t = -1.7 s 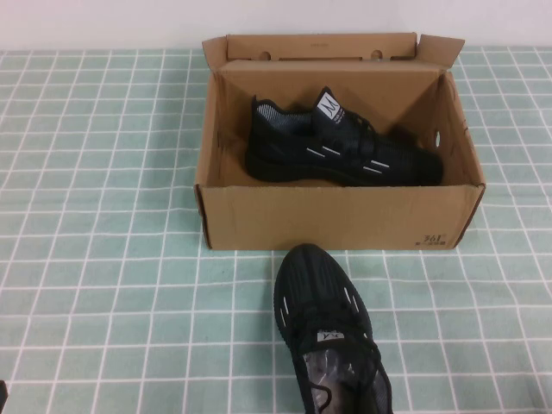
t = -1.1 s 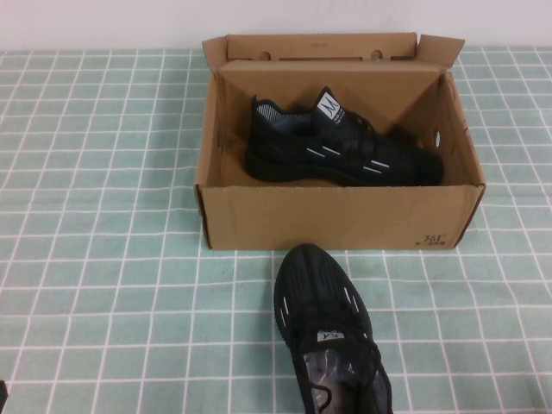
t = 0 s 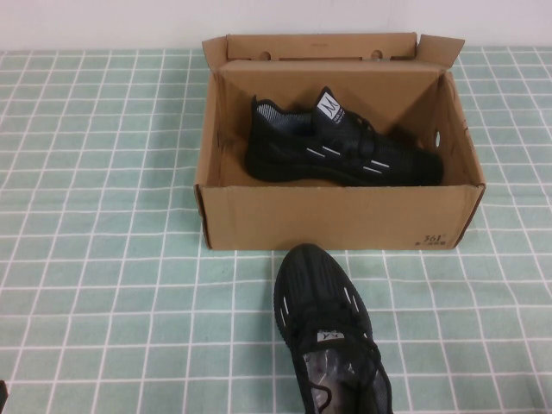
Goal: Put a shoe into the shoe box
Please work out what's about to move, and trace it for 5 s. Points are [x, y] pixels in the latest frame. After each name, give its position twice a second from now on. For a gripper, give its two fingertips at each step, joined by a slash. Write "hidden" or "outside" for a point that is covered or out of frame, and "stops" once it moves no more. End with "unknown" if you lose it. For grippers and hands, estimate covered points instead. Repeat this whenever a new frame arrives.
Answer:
robot's left gripper: outside outside outside outside outside outside outside outside outside outside [1, 306]/[1, 306]
robot's right gripper: outside outside outside outside outside outside outside [437, 322]/[437, 322] [309, 378]/[329, 365] [277, 396]/[312, 378] [297, 406]/[303, 402]

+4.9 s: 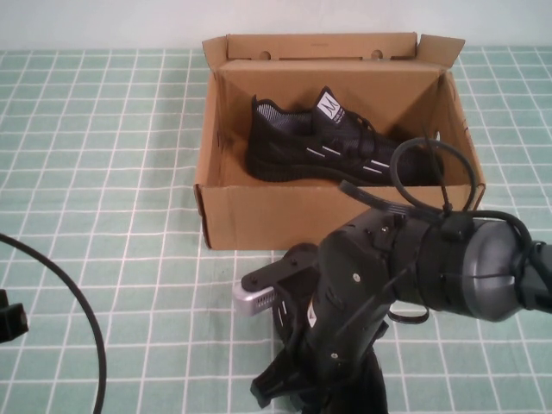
black sneaker with white stripes: [331, 341] [340, 288] [348, 235] [356, 193] [360, 190] [364, 186] [364, 187] [363, 188] [363, 188] [363, 188] [365, 193]
robot's left gripper: [1, 305]/[1, 305] [8, 307]/[8, 307] [95, 286]/[95, 286] [146, 209]/[146, 209] [201, 186]/[201, 186] [208, 178]/[215, 165] [209, 182]/[216, 160] [202, 155]/[214, 104] [191, 131]/[211, 84] [211, 146]/[229, 98] [265, 123]/[285, 77]
robot's right gripper: [292, 406]/[306, 398] [311, 385]/[313, 383] [321, 242]/[322, 240] [369, 242]/[371, 240] [369, 243]/[371, 241] [376, 235]/[377, 233] [376, 235]/[377, 233] [370, 242]/[371, 240] [377, 234]/[378, 232] [374, 237]/[375, 235] [373, 239]/[374, 237]

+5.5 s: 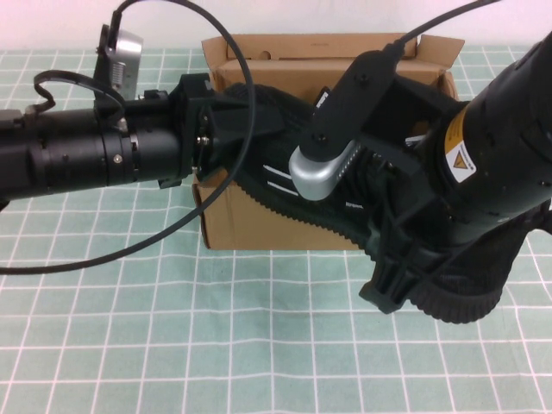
black sneaker with white stripes: [367, 198] [368, 201] [355, 191] [359, 199] [362, 207] [359, 208] [354, 207] [354, 203] [390, 209] [407, 103] [390, 109]
robot's left gripper: [279, 133]/[285, 123] [281, 138]/[287, 129] [261, 123]/[266, 113] [261, 123]/[266, 114] [267, 125]/[271, 117] [266, 126]/[270, 118] [263, 125]/[267, 118] [262, 137]/[275, 106] [186, 107]/[188, 56] [152, 147]/[152, 145] [80, 161]/[80, 161]
robot's right gripper: [376, 248]/[378, 245] [344, 275]/[394, 210] [394, 240]/[462, 175] [368, 216]/[445, 235] [341, 130]/[397, 189] [264, 142]/[319, 196] [281, 182]/[288, 186] [283, 188]/[289, 190] [327, 223]/[333, 221] [361, 121]/[367, 118] [342, 109]/[346, 107]

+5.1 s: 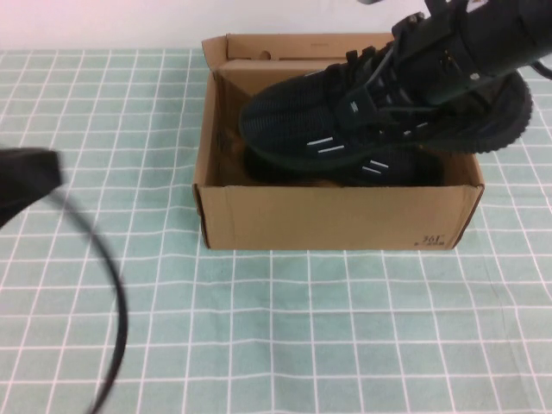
black sneaker with white stripes: [385, 117] [365, 142] [346, 167] [339, 177] stops
robot's left gripper: [47, 166]/[47, 166] outside outside outside outside outside outside [26, 242]/[26, 242] [25, 241]/[25, 242] [24, 240]/[25, 241] outside
robot's right gripper: [340, 111]/[344, 110] [294, 111]/[297, 110] [292, 163]/[295, 163] [300, 189]/[322, 185] [351, 123]/[375, 115] outside outside outside outside stops

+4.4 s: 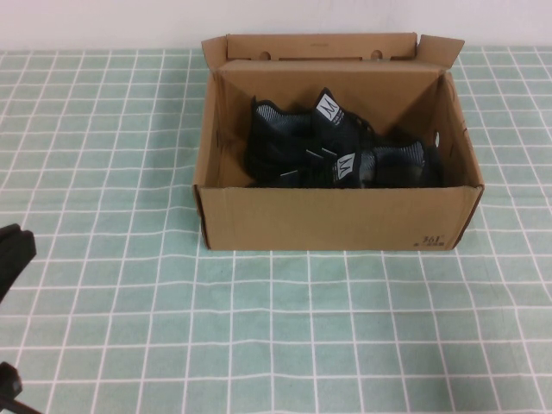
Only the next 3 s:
robot's left gripper: [24, 240]/[25, 241] outside outside outside stops

